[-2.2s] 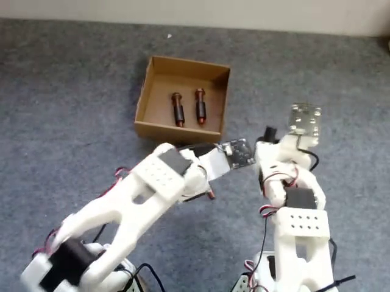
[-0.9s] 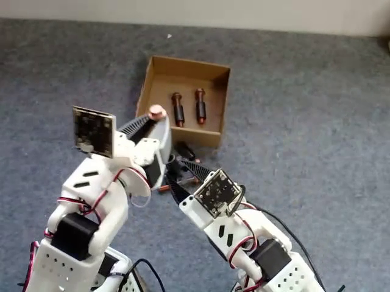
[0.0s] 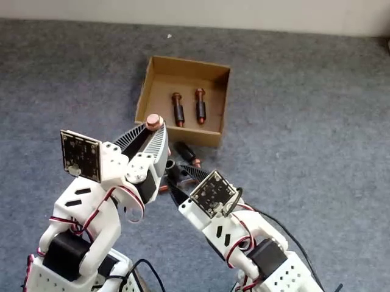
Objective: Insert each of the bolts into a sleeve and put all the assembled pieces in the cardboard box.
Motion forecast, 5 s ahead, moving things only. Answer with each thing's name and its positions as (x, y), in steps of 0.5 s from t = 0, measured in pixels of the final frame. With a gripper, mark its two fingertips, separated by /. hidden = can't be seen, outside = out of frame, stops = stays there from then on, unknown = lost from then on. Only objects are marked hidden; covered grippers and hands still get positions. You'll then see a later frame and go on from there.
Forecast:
copper bolt with black sleeve: (178, 110) (178, 110) (178, 110) (178, 110) (178, 110) (178, 110) (178, 110) (178, 110) (164, 111) (152, 111) (150, 111)
copper bolt with black sleeve: (200, 106) (200, 106) (200, 106) (200, 106) (200, 106) (200, 106) (200, 106) hidden (208, 103) stops
copper bolt: (161, 137) (161, 142) (165, 147) (174, 150) (193, 155) (201, 147) (194, 125) (190, 98) hidden (185, 114) (185, 114)
black sleeve: (173, 170) (172, 167) (172, 169) (179, 165) (192, 156) (200, 146) (193, 123) (188, 92) hidden (185, 114) (185, 114)
left gripper: (149, 123)/(163, 124) (149, 129)/(163, 129) (153, 133)/(168, 134) (152, 134)/(170, 137) (149, 134)/(174, 142) (112, 151)/(143, 152) (91, 170)/(122, 172) stops
right gripper: (165, 176)/(180, 165) (165, 173)/(179, 162) (165, 174)/(179, 162) (172, 169)/(185, 159) (185, 160)/(199, 151) (192, 149)/(207, 141) (186, 128)/(201, 121) (182, 102)/(197, 95) (179, 117)/(197, 109) (173, 145)/(193, 131) (179, 157)/(194, 145)

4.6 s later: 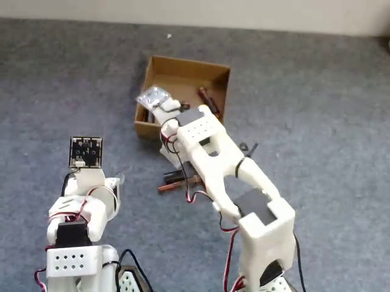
left gripper: (91, 172)/(122, 173) (91, 172)/(122, 173) (91, 172)/(122, 173) (103, 162)/(132, 167) (133, 163)/(155, 176) (168, 168)/(180, 190) (186, 170)/(196, 196) (186, 169)/(194, 189) (186, 163)/(193, 178) (186, 157)/(192, 167) (181, 148)/(188, 155)
right gripper: (172, 151)/(193, 136) (181, 158)/(194, 148) (182, 139)/(194, 131) (212, 152)/(226, 146) (238, 157)/(252, 153) (261, 158)/(275, 157) (261, 158)/(275, 157) (261, 158)/(275, 157) (261, 159)/(275, 157) (262, 159)/(276, 158) (255, 154)/(270, 153)

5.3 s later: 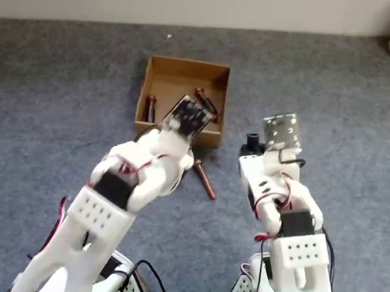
copper bolt: hidden (166, 148) (158, 144) (160, 145) (169, 150) (171, 153) (185, 166) (195, 161) (205, 154) (205, 138) (188, 105)
black sleeve: (253, 143) (209, 154) (189, 158) (180, 163) (175, 170) (178, 170) (182, 165) (193, 159) (203, 152) (204, 136) (187, 105)
left gripper: (172, 141)/(182, 147) (165, 134)/(178, 140) (149, 130)/(164, 134) (147, 132)/(163, 135) (157, 137)/(172, 140) (159, 139)/(174, 142) (165, 150)/(192, 161) (133, 164)/(151, 170) (108, 175)/(117, 177) stops
right gripper: (244, 147)/(261, 145) (199, 158)/(217, 151) (181, 163)/(197, 153) (172, 168)/(187, 156) (168, 177)/(179, 161) (170, 176)/(182, 160) (174, 168)/(190, 155) (185, 160)/(201, 150) (194, 153)/(211, 146) (194, 137)/(212, 132) (178, 106)/(195, 100)

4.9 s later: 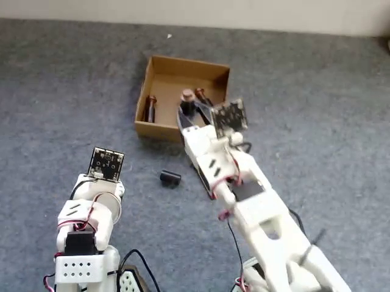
copper bolt: hidden hidden (178, 114) (168, 114) stops
black sleeve: hidden hidden (178, 114) (168, 114) stops
copper bolt: (190, 108) (185, 102) (191, 114) hidden (203, 117) (202, 117) (200, 118) (200, 118) (200, 118) hidden hidden
black sleeve: (188, 107) (185, 101) (191, 114) hidden (204, 119) (202, 120) (201, 120) (201, 120) (201, 120) hidden hidden
right gripper: (179, 108)/(196, 102) (177, 103)/(193, 98) (184, 115)/(200, 109) (182, 129)/(204, 121) (170, 172)/(190, 158) (165, 174)/(183, 159) (160, 176)/(175, 159) (166, 185)/(176, 170) (169, 182)/(177, 172) (189, 173)/(199, 165) (210, 167)/(223, 160)

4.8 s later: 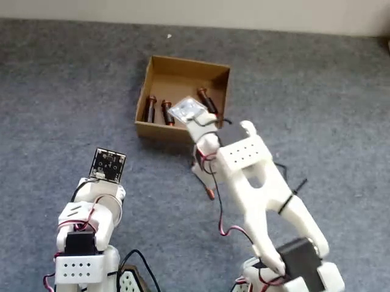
copper bolt: (204, 179) (204, 179) (204, 179) (204, 179) (204, 179) (204, 179) (203, 178) (197, 176) (191, 174) (184, 164) (177, 152)
left gripper: (108, 175)/(118, 177) (109, 173)/(119, 176) (123, 163)/(134, 166) (152, 147)/(164, 149) (171, 149)/(190, 150) (184, 161)/(211, 161) (185, 171)/(210, 174) (186, 168)/(204, 169) (187, 164)/(197, 164) (180, 152)/(190, 153) (171, 139)/(183, 140)
right gripper: (200, 168)/(213, 160) (224, 166)/(238, 161) (242, 163)/(257, 160) (248, 160)/(262, 158) stops

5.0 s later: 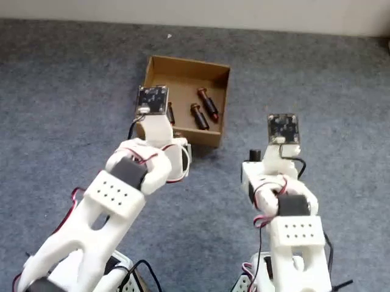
copper bolt: (177, 152) (173, 143) (170, 134) (176, 141) (176, 142) (173, 145) (168, 151) (180, 165) (181, 165) (195, 150) (192, 126)
black sleeve: (255, 158) (230, 158) (205, 159) (189, 171) (181, 177) (180, 175) (179, 173) (179, 165) (179, 164) (194, 149) (191, 126)
left gripper: (171, 139)/(183, 140) (166, 131)/(179, 132) (161, 123)/(175, 123) (164, 128)/(180, 128) (163, 129)/(180, 129) (159, 132)/(176, 132) (154, 141)/(171, 141) (168, 152)/(189, 156) (169, 152)/(197, 164) (130, 152)/(156, 155) (116, 168)/(140, 167)
right gripper: (247, 162)/(263, 160) (222, 164)/(238, 159) (197, 166)/(214, 159) (181, 178)/(196, 167) (173, 183)/(186, 169) (171, 181)/(184, 166) (170, 180)/(184, 165) (172, 172)/(187, 154) (173, 172)/(188, 154) (184, 152)/(201, 141) (182, 128)/(198, 118)

